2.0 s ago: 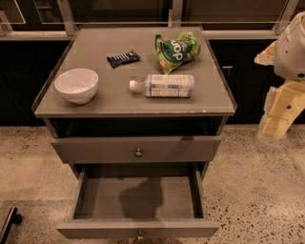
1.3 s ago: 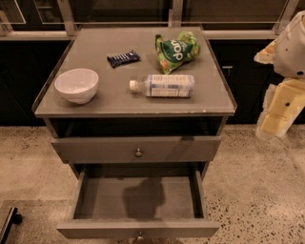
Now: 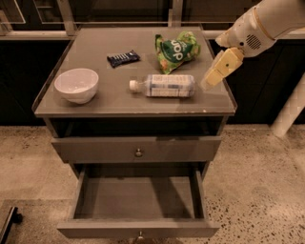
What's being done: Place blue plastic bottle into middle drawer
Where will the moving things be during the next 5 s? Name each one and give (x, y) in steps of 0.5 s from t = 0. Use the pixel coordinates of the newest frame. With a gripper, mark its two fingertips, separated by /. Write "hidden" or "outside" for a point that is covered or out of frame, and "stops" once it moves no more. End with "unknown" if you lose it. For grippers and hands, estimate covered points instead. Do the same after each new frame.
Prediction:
clear plastic bottle with blue label: (165, 86) (165, 86) (165, 86) (165, 86) (165, 86) (163, 87) (161, 89) (161, 88) (159, 87) (169, 91) (178, 95)
robot gripper: (204, 87)/(216, 40) (183, 83)/(193, 41) (168, 85)/(178, 46) (159, 89)/(168, 53) (157, 98)/(165, 63) (157, 101)/(165, 70) (157, 99)/(164, 78) (158, 98)/(164, 78) (157, 96)/(163, 77) (164, 100)/(172, 79) (172, 104)/(181, 81)

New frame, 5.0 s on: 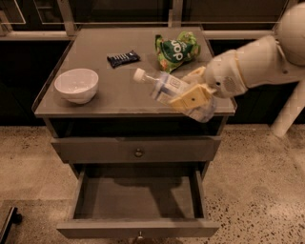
clear plastic bottle with blue label: (178, 95) (191, 113) (191, 119) (191, 156) (188, 183) (185, 188) (179, 201) (171, 210) (166, 208) (165, 200) (167, 197)
robot gripper: (172, 104)/(181, 81) (182, 123)/(192, 100) (182, 129)/(192, 106) (182, 163)/(192, 144) (177, 189)/(188, 173) (175, 193)/(186, 179) (169, 205)/(178, 193) (161, 213)/(171, 201) (157, 210)/(166, 198) (156, 202)/(165, 191) (158, 199)/(167, 189)

